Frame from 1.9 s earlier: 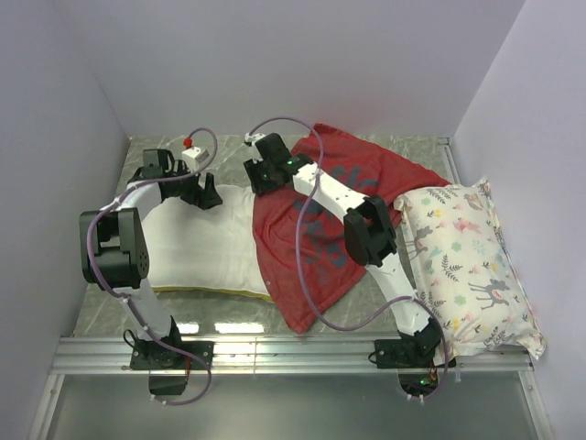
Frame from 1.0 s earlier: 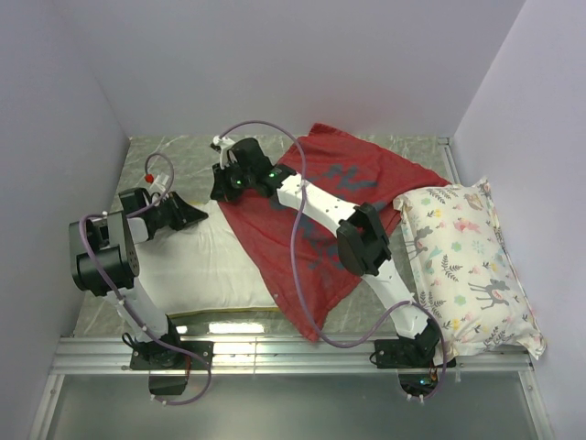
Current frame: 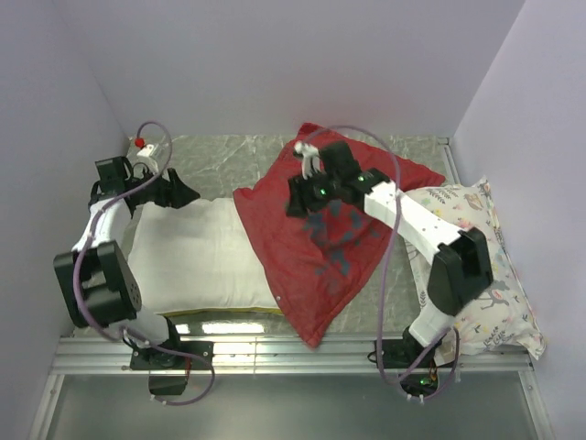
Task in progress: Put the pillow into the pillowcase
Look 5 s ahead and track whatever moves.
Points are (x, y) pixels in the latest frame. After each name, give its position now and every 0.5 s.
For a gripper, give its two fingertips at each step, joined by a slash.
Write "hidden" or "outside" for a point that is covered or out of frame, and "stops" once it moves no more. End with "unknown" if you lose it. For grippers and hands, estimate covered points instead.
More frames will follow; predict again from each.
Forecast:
white pillow with yellow band: (233, 252) (219, 231) (211, 218) (213, 216) (218, 213) (234, 202) (241, 209) (242, 218) (243, 219) (245, 231) (249, 255)
red printed pillowcase: (324, 223) (310, 197) (302, 181) (303, 181) (304, 176) (318, 172) (316, 185) (311, 199) (313, 201) (311, 216) (312, 247)
robot's left gripper: (184, 191)/(200, 195) (185, 237)/(200, 255) (206, 243)/(219, 270) (216, 241)/(223, 249) (225, 239)/(228, 242) (239, 209)/(242, 210) (246, 221)/(249, 220) (194, 202)/(214, 207) (187, 193)/(204, 197) (208, 198)/(208, 198) (222, 214)/(222, 214)
robot's right gripper: (284, 214)/(296, 207) (279, 241)/(290, 235) (283, 198)/(298, 192) (306, 267)/(322, 257) (296, 252)/(300, 250) (247, 232)/(247, 232) (247, 271)/(247, 271) (265, 237)/(275, 224) (254, 229)/(266, 220) (235, 220)/(235, 220) (242, 260)/(248, 254)

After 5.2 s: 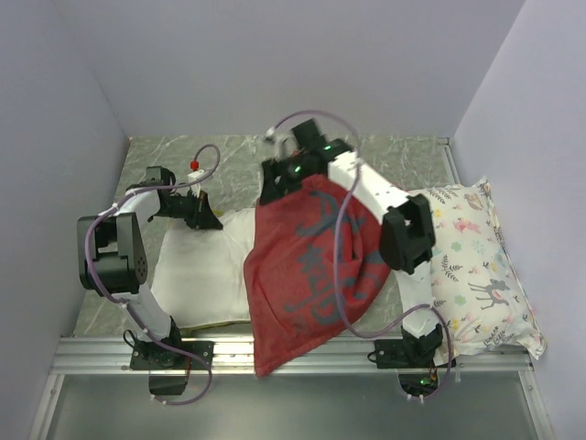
white pillow with yellow band: (251, 266) (251, 266) (252, 268) (270, 262) (276, 263) (276, 267) (276, 253) (272, 215) (272, 196) (288, 224) (285, 230)
red printed pillowcase: (313, 261) (315, 261) (318, 262) (331, 264) (335, 267) (336, 271) (333, 257) (328, 221) (328, 200) (342, 222) (342, 234)
robot's left gripper: (223, 226)/(223, 226) (221, 226)/(222, 227) (224, 225)/(224, 225) (243, 217)/(243, 217) (248, 225)/(248, 225) (248, 226)/(248, 226) (257, 223)/(257, 223) (245, 142)/(245, 142) (247, 231)/(248, 237) (245, 236)/(243, 257) (208, 195)/(227, 201)
robot's right gripper: (259, 206)/(272, 200) (252, 204)/(269, 199) (246, 210)/(246, 210) (248, 186)/(251, 186) (255, 188)/(269, 185) (287, 215)/(287, 215) (254, 181)/(254, 181) (265, 106)/(265, 106) (267, 249)/(267, 249) (289, 300)/(294, 291) (265, 161)/(285, 152)

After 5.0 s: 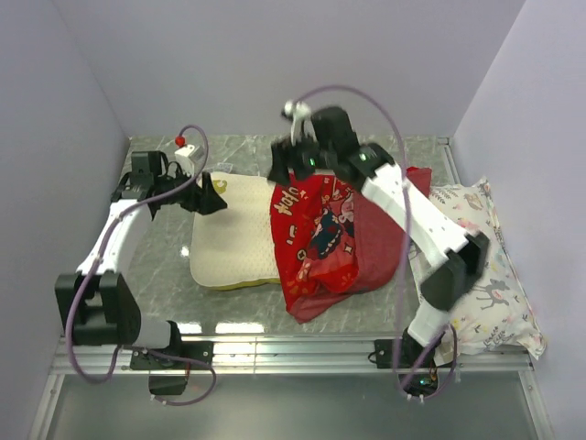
white pillow with yellow band: (285, 230) (285, 230) (285, 230) (286, 232) (291, 236) (284, 238) (285, 234) (287, 243) (287, 245) (295, 238) (297, 236)
red printed pillowcase: (342, 234) (342, 234) (342, 234) (340, 234) (331, 235) (316, 234) (326, 234) (330, 238) (330, 238) (333, 230) (328, 236)
robot's left gripper: (212, 199)/(227, 205) (197, 193)/(222, 193) (206, 202)/(228, 200) (210, 202)/(228, 201) (239, 202)/(239, 202) (222, 201)/(223, 201) (206, 205)/(213, 197) (196, 234)/(213, 223) (197, 250)/(211, 234) (227, 230)/(227, 230) (217, 218)/(222, 206)
robot's right gripper: (267, 178)/(285, 168) (275, 177)/(295, 172) (272, 174)/(285, 170) (285, 181)/(285, 181) (232, 181)/(232, 181) (199, 201)/(199, 201) (259, 216)/(272, 203) (262, 275)/(273, 259) (282, 280)/(282, 280) (246, 240)/(246, 240) (242, 259)/(253, 245)

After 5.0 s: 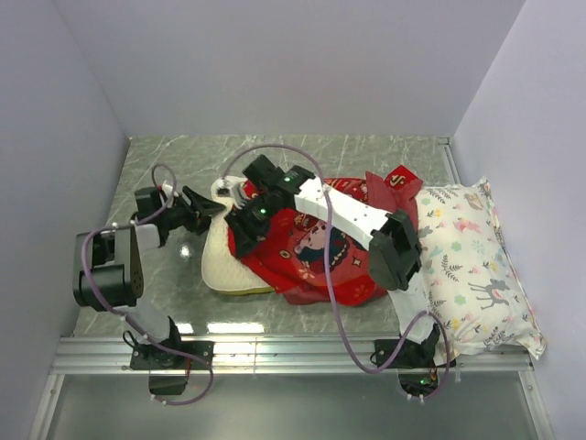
white pillow with yellow band: (297, 236) (296, 236) (297, 236) (298, 233) (300, 210) (297, 221) (284, 209) (284, 219) (284, 223) (284, 223) (295, 215)
red printed pillowcase: (329, 236) (326, 236) (326, 234) (326, 231) (330, 204) (338, 210) (322, 191) (318, 194) (316, 195) (316, 195) (325, 190)
robot's left gripper: (220, 219)/(224, 207) (182, 213)/(198, 228) (217, 269)/(219, 301) (226, 272)/(226, 273) (241, 225)/(241, 225) (249, 210)/(249, 210) (208, 205)/(211, 199) (181, 223)/(194, 213) (199, 254)/(212, 234) (213, 258)/(225, 239) (235, 234)/(236, 230)
robot's right gripper: (237, 256)/(245, 245) (296, 283)/(304, 251) (293, 311)/(298, 279) (290, 283)/(290, 283) (281, 206)/(281, 206) (277, 168)/(277, 168) (209, 177)/(220, 153) (247, 148)/(262, 133) (257, 205)/(268, 192) (265, 193)/(266, 192) (231, 220)/(231, 219)

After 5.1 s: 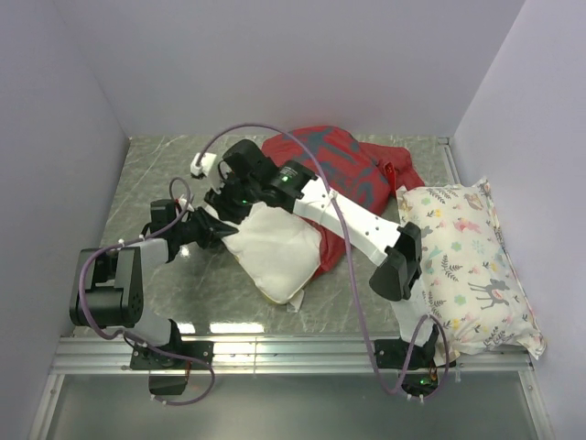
white pillow with yellow band: (297, 214) (296, 214) (296, 214) (296, 214) (296, 213) (296, 213) (295, 213) (290, 214) (285, 211) (290, 199) (293, 192)
red printed pillowcase: (327, 189) (325, 189) (325, 189) (325, 189) (325, 189) (324, 192) (323, 202) (316, 206) (309, 200) (309, 184) (309, 181)
robot's left gripper: (236, 234)/(237, 230) (234, 236)/(235, 233) (234, 237)/(235, 234) (234, 237)/(235, 234) (234, 237)/(235, 234) (241, 229)/(241, 227) (248, 213)/(248, 210) (212, 208)/(214, 199) (195, 241)/(204, 222) (236, 260)/(243, 248) (252, 240)/(252, 240)
robot's right gripper: (223, 217)/(227, 207) (282, 187)/(292, 178) (271, 193)/(286, 179) (264, 196)/(276, 183) (273, 194)/(275, 193) (245, 218)/(245, 218) (245, 246)/(245, 246) (208, 231)/(212, 222) (283, 252)/(300, 234) (286, 232)/(303, 222) (304, 252)/(325, 241)

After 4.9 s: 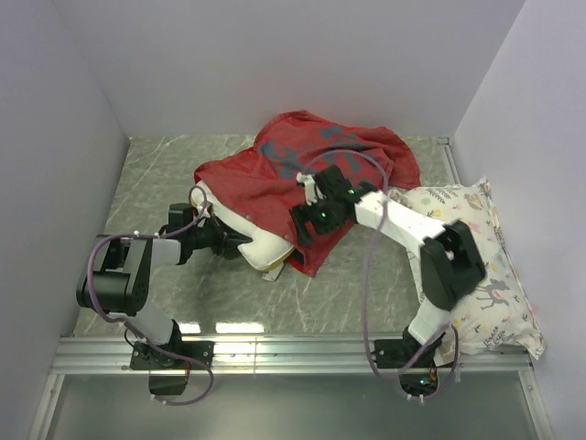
white pillow with yellow band: (293, 192) (295, 193) (300, 194) (298, 196) (297, 196) (299, 197) (300, 196) (300, 185) (281, 171) (253, 149) (262, 188)
red printed pillowcase: (309, 181) (310, 184) (311, 189) (307, 192) (311, 191) (314, 191) (316, 190) (313, 183) (294, 171) (263, 149) (264, 190)
robot's left gripper: (252, 241)/(252, 240) (253, 235)/(253, 235) (260, 215)/(260, 215) (238, 242)/(244, 233) (175, 226)/(190, 226) (194, 194)/(213, 215) (224, 185)/(243, 208) (213, 178)/(223, 186) (201, 111)/(201, 111) (171, 48)/(171, 48) (229, 133)/(230, 133)
robot's right gripper: (299, 243)/(320, 232) (301, 267)/(310, 261) (224, 278)/(224, 278) (247, 281)/(247, 281) (295, 251)/(295, 251) (314, 252)/(314, 252) (314, 253)/(314, 253) (326, 236)/(326, 236) (355, 154)/(355, 154) (388, 111)/(388, 111) (357, 148)/(357, 148)

